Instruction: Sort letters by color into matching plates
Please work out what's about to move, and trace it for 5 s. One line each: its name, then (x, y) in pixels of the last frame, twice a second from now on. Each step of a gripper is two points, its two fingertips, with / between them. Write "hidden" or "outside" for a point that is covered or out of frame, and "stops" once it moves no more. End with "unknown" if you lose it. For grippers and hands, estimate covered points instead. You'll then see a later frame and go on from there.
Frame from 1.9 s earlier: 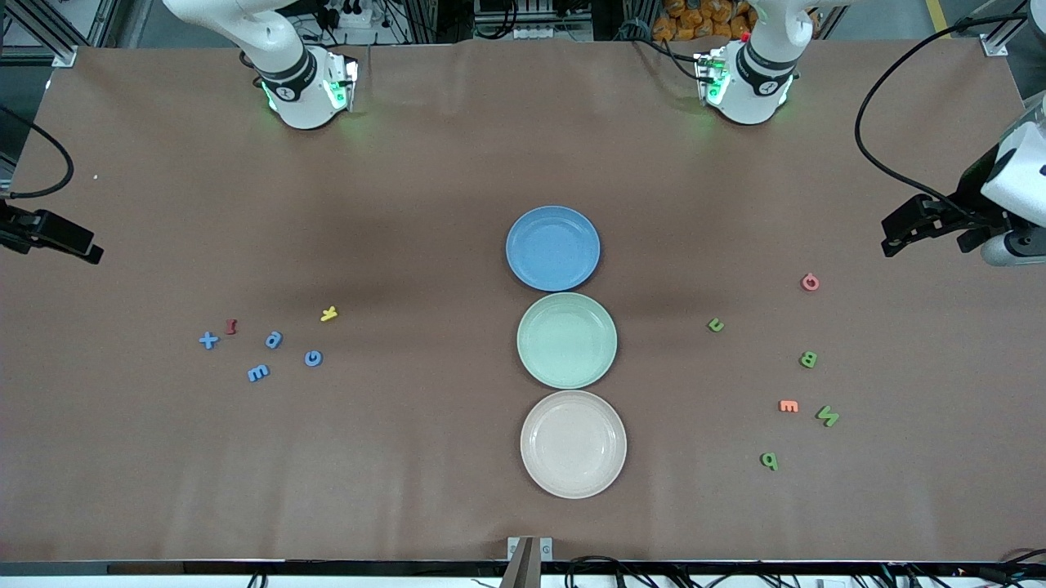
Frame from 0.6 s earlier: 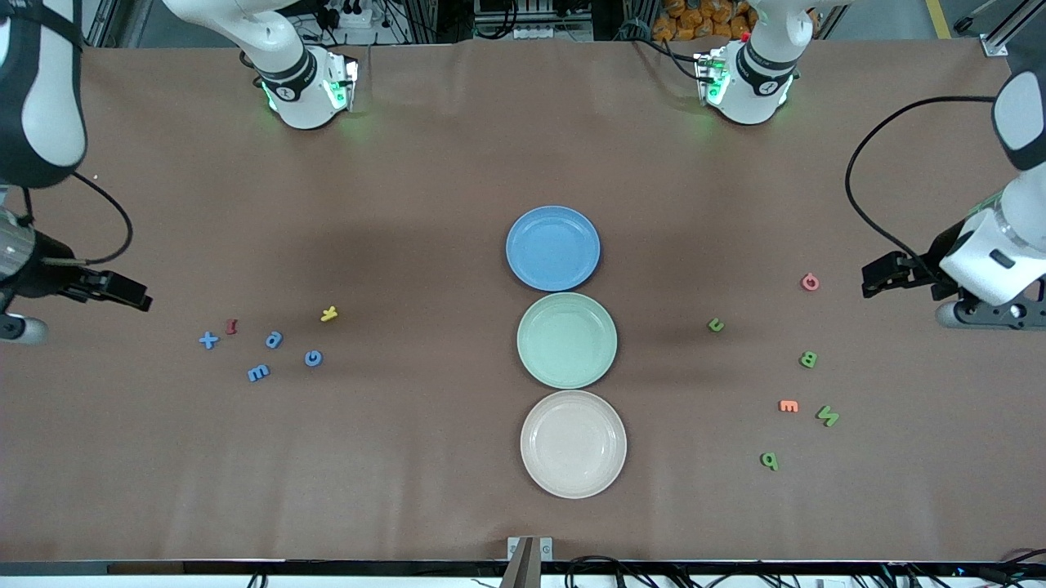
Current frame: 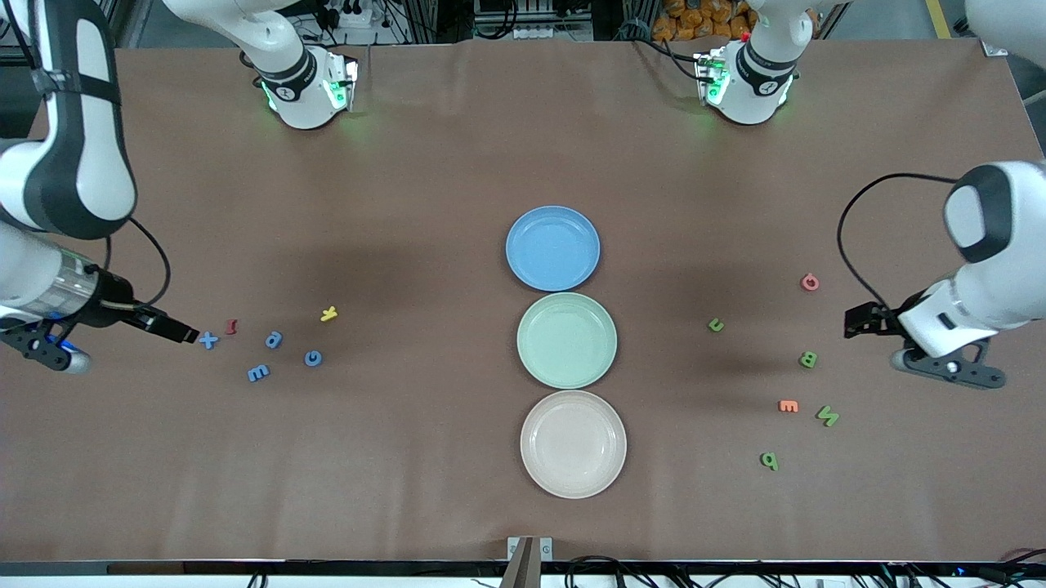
green letter B: (807, 359) (807, 359) (807, 359) (807, 359) (807, 359) (805, 361) (800, 367) (791, 375) (738, 379) hidden hidden
robot's left gripper: (848, 334)/(902, 346) (812, 336)/(858, 354) (809, 347)/(848, 366) (797, 353)/(831, 370) (796, 355)/(826, 370) (796, 357)/(817, 368) (797, 360)/(809, 367) (783, 374)/(795, 381) (729, 380)/(741, 388) (672, 362)/(684, 368) (604, 339)/(617, 343)
robot's right gripper: (154, 317)/(193, 336) (198, 321)/(228, 352) (226, 323)/(253, 354) (240, 323)/(266, 352) (257, 326)/(284, 353) (248, 330)/(280, 351) (250, 332)/(281, 352) (262, 337)/(282, 349) (269, 341)/(278, 346) (271, 339)/(281, 343) (282, 340)/(294, 342)

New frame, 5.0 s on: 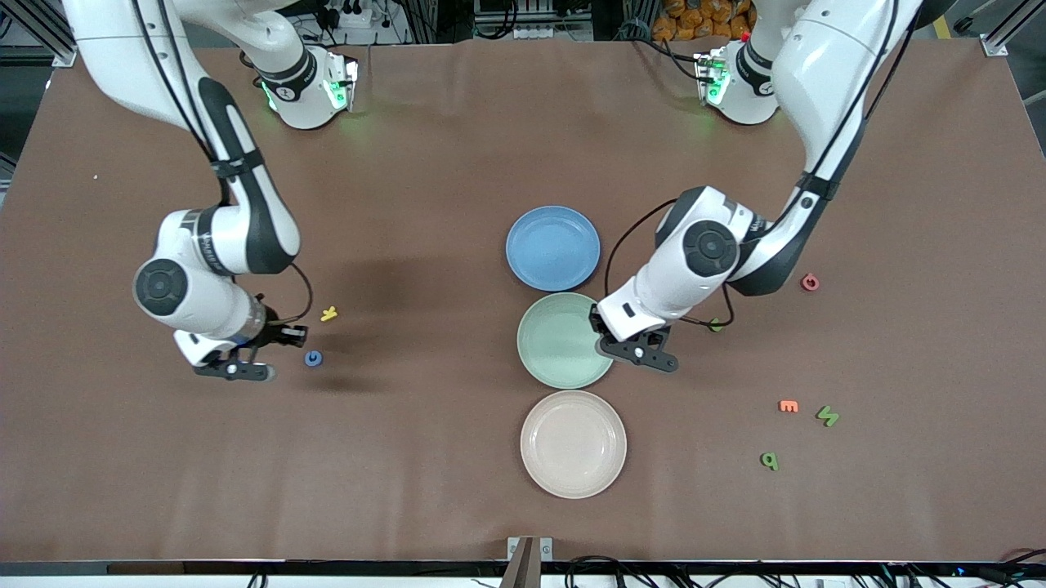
robot's left gripper: (600, 338)/(614, 342) (573, 329)/(587, 331) (582, 341)/(626, 345) (678, 348)/(726, 358) (765, 368)/(811, 388) (805, 368)/(846, 396) (809, 375)/(846, 407) (813, 382)/(847, 415) (816, 388)/(847, 424) stops
robot's right gripper: (288, 340)/(301, 341) (370, 320)/(383, 317) (440, 289)/(453, 285) (496, 270)/(508, 265) (534, 246)/(545, 240) (522, 259)/(553, 241) (453, 323)/(489, 297) (341, 371)/(387, 347) (259, 382)/(311, 361) (212, 371)/(264, 360) (200, 367)/(248, 362)

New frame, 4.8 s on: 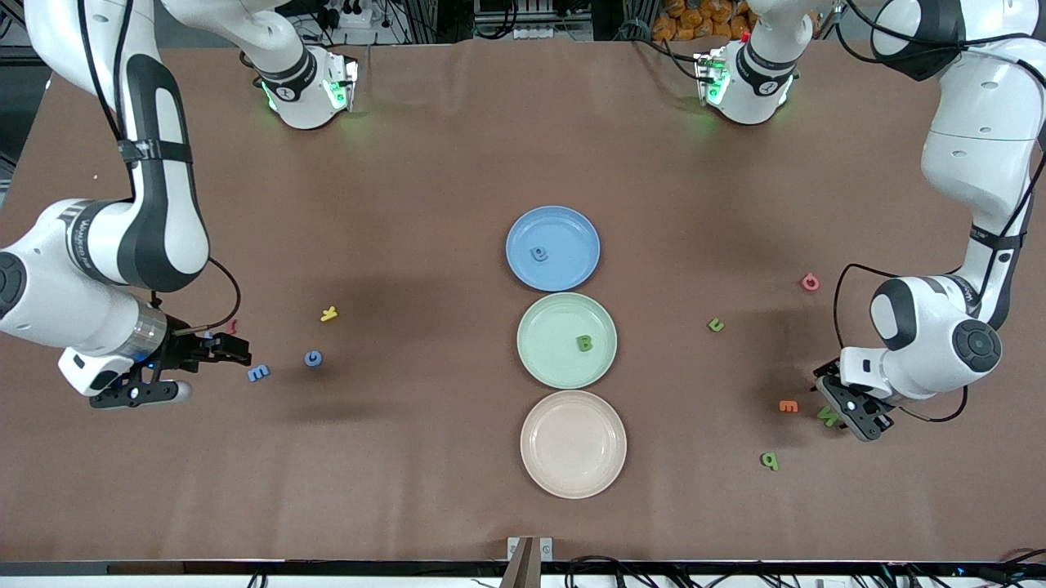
green letter N: (827, 416) (826, 416) (824, 416) (818, 417) (811, 415) hidden hidden hidden hidden hidden (570, 358)
robot's left gripper: (815, 392)/(842, 425) (818, 401)/(836, 422) (819, 408)/(831, 421) (816, 413)/(829, 426) (794, 403)/(808, 416) (745, 393)/(760, 405) (678, 374)/(693, 384) (626, 356)/(641, 363) (574, 344)/(590, 348) (570, 354)/(609, 361) (658, 374)/(705, 392)
robot's right gripper: (199, 367)/(248, 361) (211, 366)/(258, 364) (249, 368)/(293, 366) (266, 362)/(309, 360) (279, 365)/(320, 364) (287, 360)/(327, 360) (298, 361)/(322, 360) (302, 361)/(317, 361) (307, 359)/(322, 359) (327, 347)/(342, 348) (402, 319)/(418, 320)

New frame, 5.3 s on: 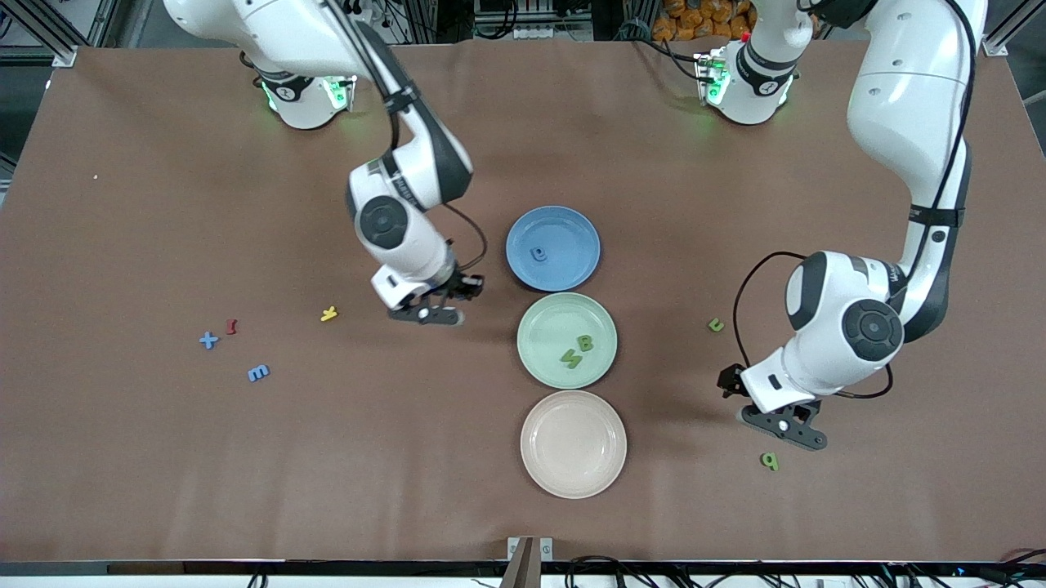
robot's left gripper: (724, 395)/(772, 413) (750, 414)/(796, 425) (747, 435)/(791, 444) (746, 445)/(790, 454) (754, 452)/(797, 461) (754, 462)/(799, 473) (750, 465)/(791, 475) (750, 460)/(787, 469) (747, 445)/(780, 453) (759, 451)/(792, 461) (755, 459)/(787, 469)
robot's right gripper: (452, 294)/(468, 295) (519, 255)/(535, 255) (532, 247)/(550, 246) (516, 251)/(558, 250) (433, 318)/(475, 328) (321, 362)/(363, 385) (284, 389)/(335, 398) (239, 386)/(293, 390) (202, 390)/(259, 390) (151, 390)/(209, 394) (150, 377)/(189, 405)

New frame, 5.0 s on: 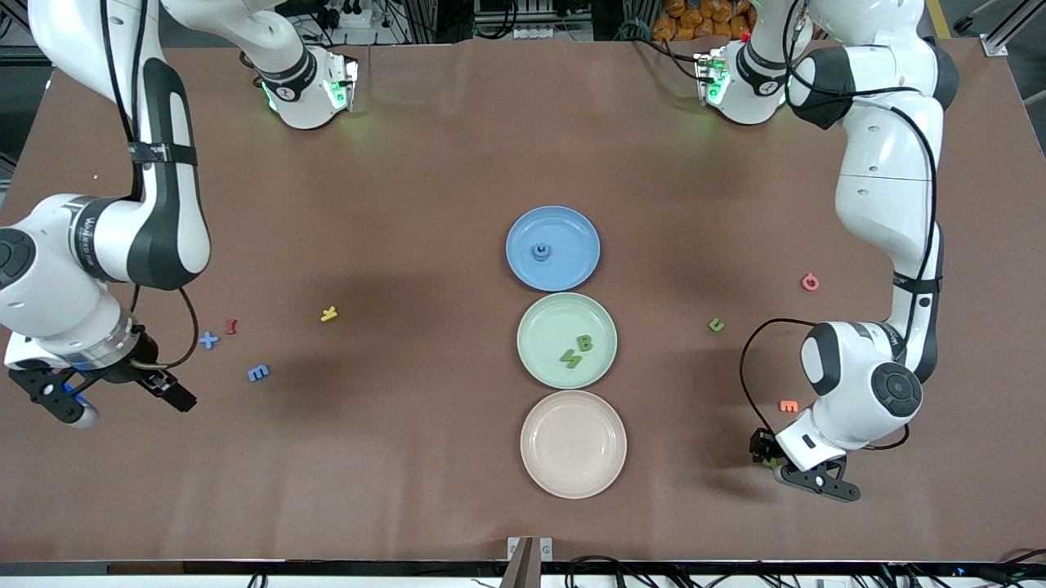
blue letter E: (257, 372) (257, 372) (257, 372) (257, 372) (257, 372) (257, 372) (257, 373) (258, 377) (260, 377) (265, 380) (292, 382)
robot's left gripper: (755, 460)/(787, 469) (755, 458)/(786, 468) (759, 459)/(786, 467) (758, 459)/(785, 467) (756, 459)/(782, 468) (758, 460)/(782, 468) (762, 462)/(779, 467) (765, 463)/(778, 468) (763, 464)/(776, 469) (731, 443)/(745, 448) (619, 399)/(633, 399)
robot's right gripper: (151, 376)/(188, 406) (176, 368)/(185, 412) (203, 368)/(206, 412) (228, 366)/(233, 409) (245, 362)/(249, 403) (254, 359)/(258, 398) (258, 364)/(261, 391) (259, 373)/(260, 385) (259, 374)/(261, 385) (262, 377)/(269, 384) (279, 387)/(291, 390)

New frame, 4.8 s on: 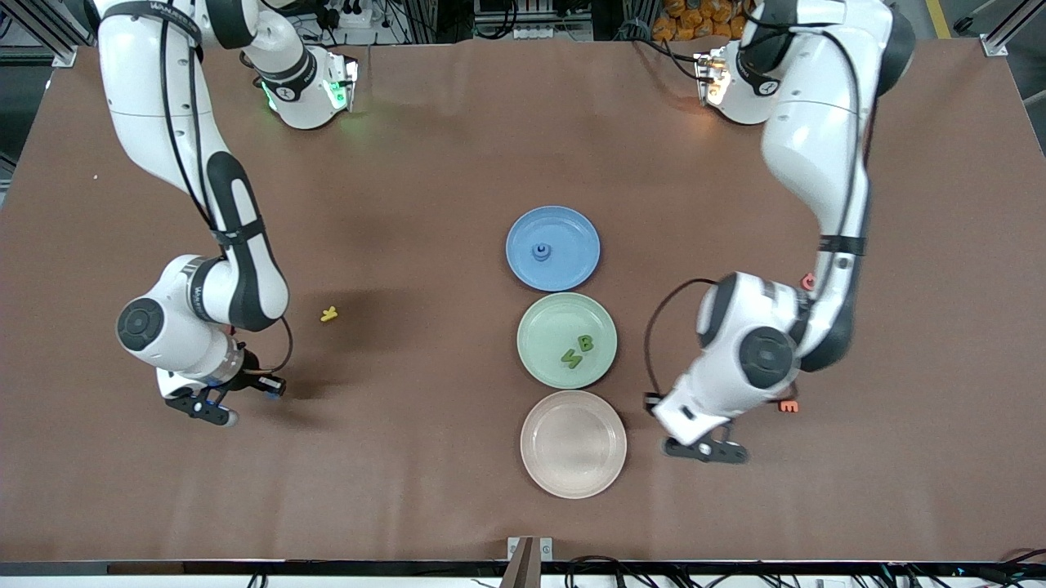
blue letter E: (271, 387) (341, 370) (400, 354) hidden hidden hidden hidden (529, 260) stops
robot's left gripper: (659, 416)/(673, 418) (573, 374)/(586, 374) (554, 354)/(568, 352) (556, 354)/(587, 346) (626, 352)/(674, 345) (669, 337)/(717, 339) (673, 326)/(717, 340) (686, 320)/(726, 342) (694, 312)/(729, 337) stops
robot's right gripper: (270, 386)/(280, 390) (323, 380)/(337, 381) (403, 347)/(417, 344) (466, 308)/(479, 304) (505, 273)/(517, 268) (519, 256)/(533, 251) (514, 255)/(543, 244) (464, 288)/(506, 276) (383, 340)/(427, 322) (285, 377)/(329, 348) (215, 379)/(254, 344)

